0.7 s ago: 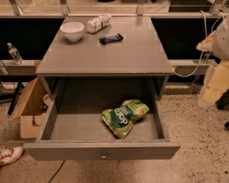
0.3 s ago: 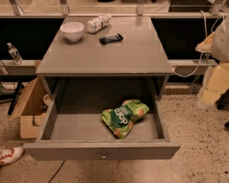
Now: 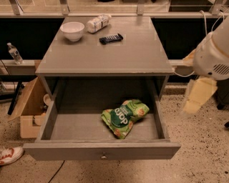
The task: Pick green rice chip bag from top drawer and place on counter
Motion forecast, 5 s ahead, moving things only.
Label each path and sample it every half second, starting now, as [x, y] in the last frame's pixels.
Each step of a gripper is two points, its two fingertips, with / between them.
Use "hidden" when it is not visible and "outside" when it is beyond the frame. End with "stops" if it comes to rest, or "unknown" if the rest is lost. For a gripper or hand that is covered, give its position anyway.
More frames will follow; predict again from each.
green rice chip bag: [124, 117] [124, 117] [124, 117] [124, 117] [124, 117] [124, 117] [124, 117] [124, 117] [124, 118] [124, 118] [133, 111]
robot gripper with yellow fingers: [183, 60]/[184, 115] [169, 72]/[170, 122] [159, 79]/[159, 127] [147, 86]/[152, 130] [138, 89]/[146, 131] [131, 89]/[141, 130] [123, 90]/[135, 129] [117, 94]/[131, 130] [118, 98]/[129, 129] [120, 102]/[128, 127] [130, 97]/[137, 118]

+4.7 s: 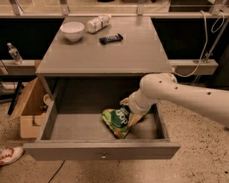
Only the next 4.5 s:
green rice chip bag: [124, 118] [137, 108] [150, 97] [159, 86] [160, 72] [161, 58] [157, 45] [149, 43] [142, 40] [137, 36]
robot gripper with yellow fingers: [121, 103]/[128, 126] [135, 94]/[141, 115] [149, 85]/[154, 103] [159, 75]/[162, 91] [160, 61]/[163, 78] [161, 48]/[163, 64] [159, 35]/[159, 51] [151, 33]/[149, 48] [145, 31]/[140, 45] [139, 27]/[135, 41]

